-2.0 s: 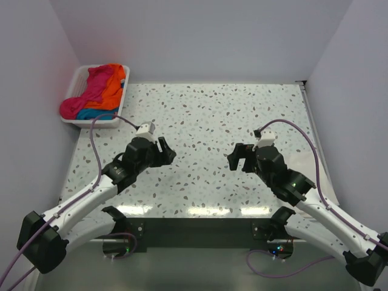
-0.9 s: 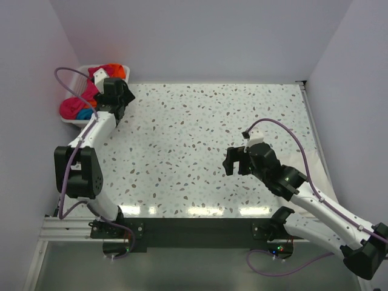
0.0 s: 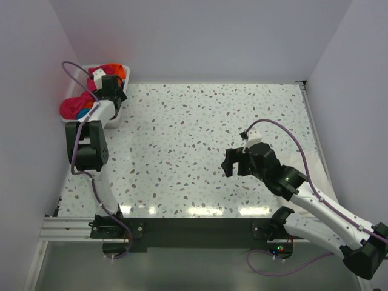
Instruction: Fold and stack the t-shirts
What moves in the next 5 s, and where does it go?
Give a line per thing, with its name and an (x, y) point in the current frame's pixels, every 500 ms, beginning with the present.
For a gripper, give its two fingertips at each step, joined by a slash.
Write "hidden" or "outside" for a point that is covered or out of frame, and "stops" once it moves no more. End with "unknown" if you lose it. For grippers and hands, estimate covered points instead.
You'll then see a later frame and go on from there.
orange t-shirt: (110, 89) (110, 89) (110, 82) (108, 74) (104, 62) (102, 51) (109, 71) (176, 121) (191, 137) (196, 142) (197, 142)
robot's left gripper: (104, 105)/(118, 97) (106, 102)/(112, 99) (106, 90)/(106, 90) (93, 60)/(93, 60) (84, 31)/(84, 31) outside outside (199, 49)/(205, 48) (169, 116)/(179, 114) (165, 154)/(176, 152) (169, 161)/(180, 160)
robot's right gripper: (222, 165)/(242, 159) (221, 166)/(241, 160) (221, 166)/(240, 160) (217, 165)/(236, 160) (213, 165)/(232, 159) (211, 160)/(229, 154) (215, 148)/(235, 143) (216, 148)/(236, 145) (208, 168)/(227, 166) (207, 160)/(224, 159) (209, 152)/(221, 153)

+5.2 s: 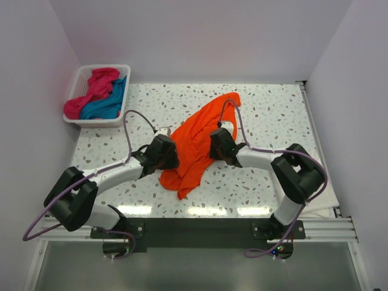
orange t-shirt: (198, 142) (200, 145) (205, 147) (204, 137) (208, 136) (210, 137) (209, 138) (207, 134) (204, 128) (199, 87) (198, 96)
robot's left gripper: (170, 163)/(179, 162) (175, 158)/(175, 158) (165, 122)/(165, 122) (160, 67)/(165, 64) (160, 104)/(169, 99) (173, 146)/(185, 144) (177, 144)/(178, 144) (148, 120)/(148, 120) (138, 113)/(138, 113) (144, 48)/(144, 48) (129, 73)/(129, 73)
robot's right gripper: (211, 153)/(219, 153) (223, 151)/(223, 151) (240, 153)/(240, 154) (226, 161)/(226, 161) (223, 142)/(233, 144) (240, 142)/(251, 146) (239, 144)/(244, 145) (249, 138)/(249, 138) (267, 116)/(267, 116) (261, 72)/(261, 72) (261, 83)/(261, 83)

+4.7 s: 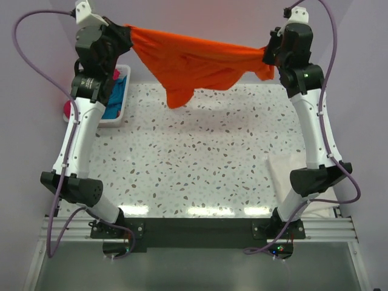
orange t-shirt: (195, 62) (200, 120) (200, 126) (201, 129) (201, 129) (201, 129) (201, 129) (201, 129) (200, 132) (199, 134) (202, 129)
robot's left gripper: (128, 28)/(128, 28) (139, 107)/(140, 106) (138, 135)/(148, 128) (139, 173)/(148, 167) (142, 176)/(150, 170) (146, 173)/(148, 172) (147, 173)/(147, 173) (146, 173)/(146, 173) (142, 166)/(142, 166) (142, 159)/(142, 159) (157, 128)/(157, 128)
robot's right gripper: (267, 49)/(267, 49) (246, 104)/(258, 104) (251, 155)/(268, 159) (254, 157)/(268, 163) (257, 159)/(268, 165) (254, 161)/(264, 168) (257, 163)/(264, 168) (261, 167)/(261, 167) (266, 159)/(266, 159) (269, 159)/(269, 159) (263, 142)/(263, 142)

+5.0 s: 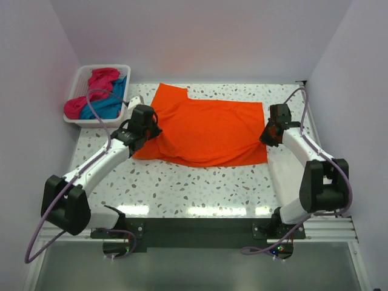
robot's left gripper: (157, 128)/(157, 128) (155, 116)/(155, 116) (153, 113)/(153, 113) (151, 110)/(151, 110) (150, 110)/(161, 104) (137, 149)/(144, 143) (137, 154)/(146, 146) (136, 145)/(142, 140) (136, 142)/(139, 140) (136, 136)/(137, 135) (131, 137)/(139, 131)
robot's right gripper: (263, 142)/(263, 142) (267, 139)/(267, 139) (266, 137)/(266, 137) (267, 136)/(267, 136) (261, 126)/(274, 135) (246, 142)/(259, 147) (249, 149)/(261, 155) (251, 153)/(263, 159) (256, 155)/(261, 157) (257, 155)/(257, 155) (257, 155)/(257, 155)

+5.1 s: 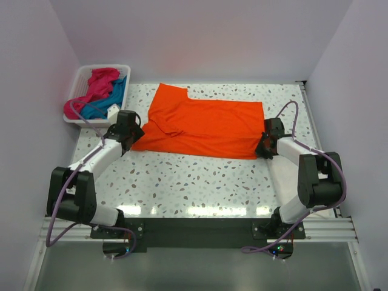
orange t-shirt: (201, 125) (201, 125) (201, 127) (196, 140) (195, 149) stops
robot's left gripper: (130, 138)/(138, 132) (134, 150)/(142, 143) (134, 146)/(134, 146) (125, 157)/(125, 157) (122, 167)/(129, 160) (138, 157)/(139, 156) (135, 158)/(136, 158) (136, 161)/(137, 160) stops
robot's right gripper: (257, 155)/(257, 155) (256, 155)/(256, 155) (256, 156)/(256, 156) (257, 168)/(257, 168) (249, 168)/(260, 173) (184, 152)/(192, 149) (155, 160)/(161, 154) (155, 157)/(159, 153) (158, 155)/(159, 154) (166, 148)/(166, 148) (176, 142)/(177, 142)

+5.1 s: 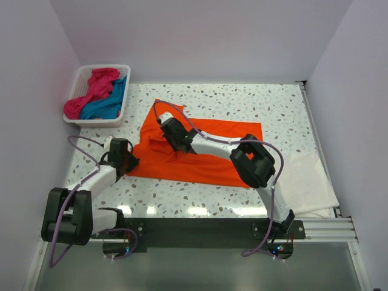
robot's left gripper: (136, 162)/(137, 161) (136, 162)/(137, 161) (136, 162)/(137, 161) (136, 161)/(137, 161) (136, 162)/(137, 161) (130, 165)/(131, 164) (127, 160)/(130, 157) (142, 102)/(154, 98) (148, 103)/(159, 103) (149, 102)/(159, 103) (155, 103)/(158, 103)
robot's right gripper: (177, 142)/(177, 142) (174, 141)/(179, 137) (168, 149)/(172, 146) (175, 150)/(175, 150) (183, 150)/(186, 150) (175, 149)/(180, 147) (178, 151)/(182, 149) (229, 115)/(234, 116) (248, 111)/(253, 112) (248, 115)/(253, 117) (250, 116)/(254, 118)

